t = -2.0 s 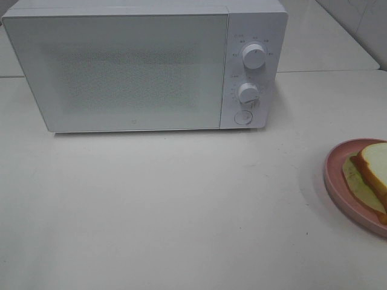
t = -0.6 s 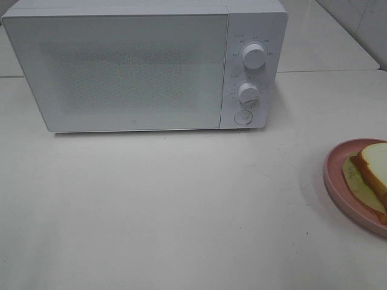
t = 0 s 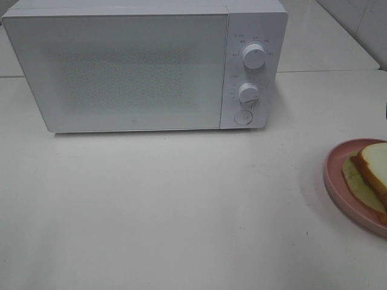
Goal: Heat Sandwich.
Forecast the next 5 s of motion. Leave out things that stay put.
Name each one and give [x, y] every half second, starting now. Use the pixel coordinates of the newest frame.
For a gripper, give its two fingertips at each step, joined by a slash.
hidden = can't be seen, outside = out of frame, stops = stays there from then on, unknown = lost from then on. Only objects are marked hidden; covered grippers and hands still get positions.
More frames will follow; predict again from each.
black robot gripper: outside [348, 109]/[349, 103] [320, 106]/[322, 100] [276, 104]/[279, 98] [244, 112]/[247, 108] [238, 119]/[241, 116] [241, 119]/[244, 117] [247, 119]/[248, 120] [249, 121]/[249, 124] stops

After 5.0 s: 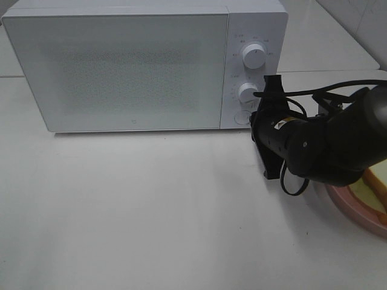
white microwave door: [123, 73] [123, 73] [123, 73] [123, 73] [112, 84] [95, 102] [77, 121] [70, 128] stops
black robot gripper: [251, 119]/[251, 122] [244, 118]/[244, 121] [241, 117]/[241, 120] [240, 116]/[240, 119] [240, 116]/[240, 119] [239, 116]/[239, 119] [239, 116]/[239, 119] [243, 117]/[243, 120] [250, 118]/[250, 121] [248, 115]/[249, 117] [270, 149]/[273, 148]

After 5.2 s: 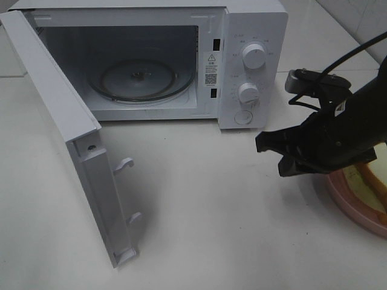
pink plate with sandwich: [384, 187] [384, 187] [384, 187] [384, 187] [384, 187] [384, 187] [384, 187] [384, 187] [386, 184] [386, 182] [385, 170]
black robot gripper: [279, 163]/[283, 161] [313, 196]/[318, 193] [308, 200]/[342, 195] [312, 200]/[343, 193] [316, 201]/[344, 188] [308, 207]/[342, 191] [312, 210]/[342, 193] [328, 207]/[343, 194] [341, 204]/[348, 194] [342, 207]/[350, 196] [344, 197]/[350, 187]

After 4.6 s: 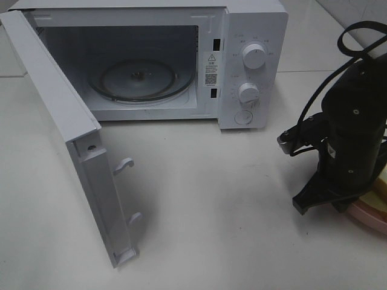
pink plate with sandwich: [386, 182] [385, 167] [373, 168] [361, 169] [339, 164] [307, 156] [277, 148] [259, 148] [243, 149] [237, 142] [229, 134]
black robot gripper: [342, 208]/[349, 197] [345, 194]/[350, 184] [339, 197]/[343, 187] [334, 200]/[337, 189] [326, 196]/[328, 184] [315, 187]/[317, 174] [303, 179]/[305, 165] [292, 176]/[294, 163] [285, 173]/[287, 161] [284, 164]/[286, 152] [277, 154]/[279, 142]

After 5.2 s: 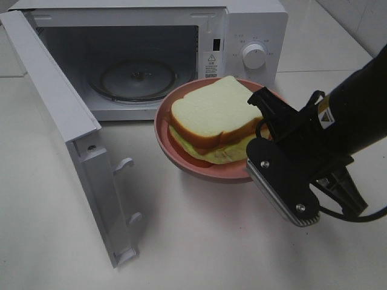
pink plate with sandwich: [223, 129] [190, 124] [169, 113] [157, 107] [145, 101] [139, 96] [138, 87] [137, 77] [141, 74] [146, 73] [148, 72]
black robot gripper: [270, 148]/[272, 137] [234, 144]/[236, 133] [207, 131]/[210, 121] [193, 124]/[195, 114] [178, 117]/[181, 108] [169, 111]/[171, 102] [161, 102]/[163, 94] [154, 93]/[155, 85] [155, 90]/[156, 83] [157, 89]/[158, 82] [157, 91]/[158, 79]

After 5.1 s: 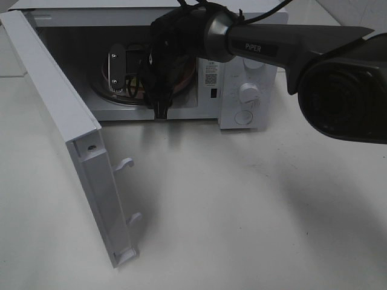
black robot gripper: [157, 91]/[158, 78] [159, 100]/[160, 77] [168, 113]/[170, 80] [183, 118]/[186, 81] [202, 125]/[207, 86] [224, 139]/[233, 98] [246, 143]/[265, 113] [288, 148]/[311, 124] [343, 158]/[369, 134] outside outside

